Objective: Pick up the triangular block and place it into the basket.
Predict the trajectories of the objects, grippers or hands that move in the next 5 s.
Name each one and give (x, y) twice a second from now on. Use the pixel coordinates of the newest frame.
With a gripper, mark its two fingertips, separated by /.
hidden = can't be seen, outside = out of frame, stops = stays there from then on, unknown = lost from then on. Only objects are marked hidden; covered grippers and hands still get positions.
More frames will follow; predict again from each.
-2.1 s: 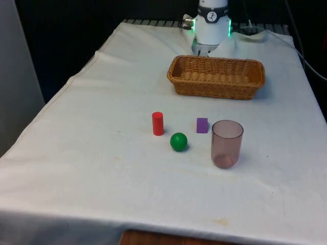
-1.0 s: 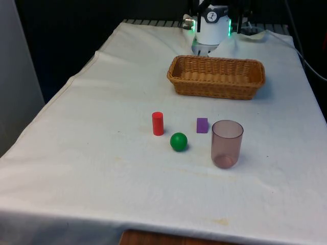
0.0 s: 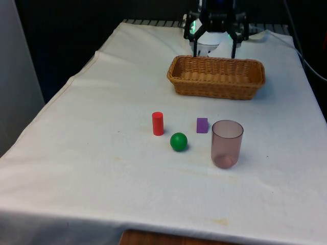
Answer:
purple triangular block: (202, 126) (202, 126) (202, 126) (202, 126) (202, 126) (202, 126) (202, 126) (202, 126) (202, 125) (199, 123) (201, 110)
black two-finger gripper: (195, 57)/(233, 58) (193, 69)/(230, 71) (191, 80)/(228, 83) (188, 93)/(223, 96) (189, 99)/(224, 103) (188, 106)/(223, 109) (188, 113)/(223, 116) (185, 117)/(219, 121) (184, 122)/(214, 125) (192, 124)/(206, 125) (194, 111)/(208, 112)

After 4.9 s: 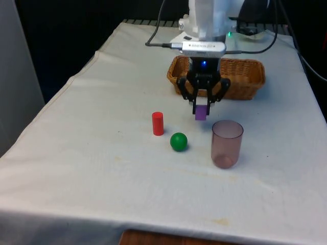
purple triangular block: (201, 113) (202, 97) (204, 82) (205, 64) (208, 50) (210, 44) (210, 46) (209, 56) (206, 67) (205, 74) (195, 76)
black two-finger gripper: (194, 114)/(208, 115) (195, 100)/(210, 100) (196, 85)/(212, 85) (198, 66)/(213, 66) (201, 54)/(215, 53) (203, 47)/(216, 47) (204, 49)/(217, 49) (203, 59)/(215, 58) (200, 70)/(212, 70) (199, 76)/(211, 76) (190, 72)/(219, 72)

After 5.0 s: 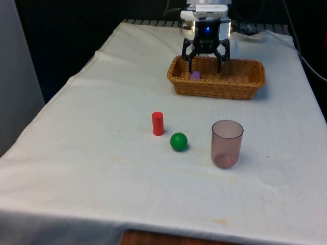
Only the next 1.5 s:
black two-finger gripper: (190, 72)/(219, 72) (191, 66)/(221, 67) (192, 59)/(224, 59) (192, 55)/(225, 54)

